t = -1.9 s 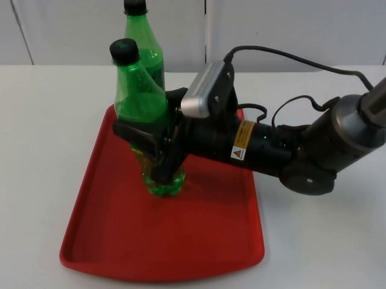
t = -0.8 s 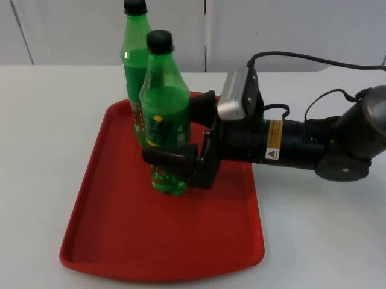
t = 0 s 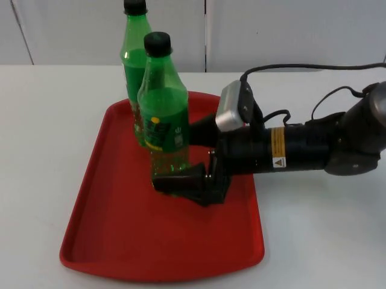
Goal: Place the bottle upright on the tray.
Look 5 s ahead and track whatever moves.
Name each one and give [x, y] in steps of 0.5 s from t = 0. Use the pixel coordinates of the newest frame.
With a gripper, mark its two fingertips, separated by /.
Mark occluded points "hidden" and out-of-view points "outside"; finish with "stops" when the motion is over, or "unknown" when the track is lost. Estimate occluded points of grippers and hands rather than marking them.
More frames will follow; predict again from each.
robot's right gripper: [158, 177]/[171, 142] [178, 165]/[194, 134] [218, 122]/[243, 110] [239, 0]/outside outside outside outside outside outside outside outside

